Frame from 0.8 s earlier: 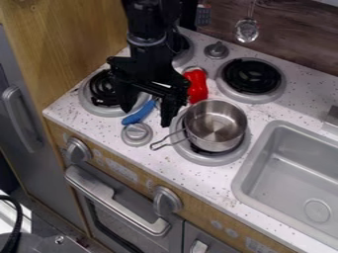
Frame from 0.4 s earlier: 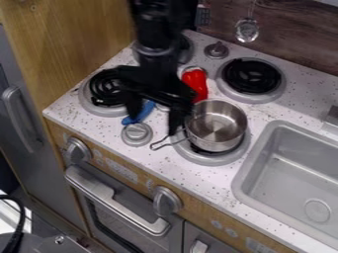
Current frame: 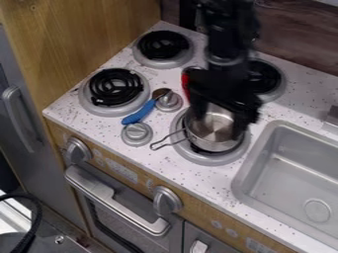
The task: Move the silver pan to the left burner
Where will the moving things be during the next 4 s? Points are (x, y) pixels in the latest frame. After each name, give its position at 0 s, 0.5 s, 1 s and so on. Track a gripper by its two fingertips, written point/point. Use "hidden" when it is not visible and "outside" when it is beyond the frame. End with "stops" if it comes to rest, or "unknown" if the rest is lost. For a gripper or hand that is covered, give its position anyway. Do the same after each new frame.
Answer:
silver pan: (215, 126) (215, 126) (215, 126) (214, 125) (184, 97) (148, 62) (120, 68) (109, 81) (108, 83)
black robot gripper: (199, 120)/(236, 139) (222, 120)/(254, 139) (225, 133)/(254, 148) (231, 141)/(244, 148) (206, 112)/(213, 116) (172, 75)/(179, 78) (143, 81)/(149, 84) (130, 92)/(136, 94) (139, 64)/(163, 70)

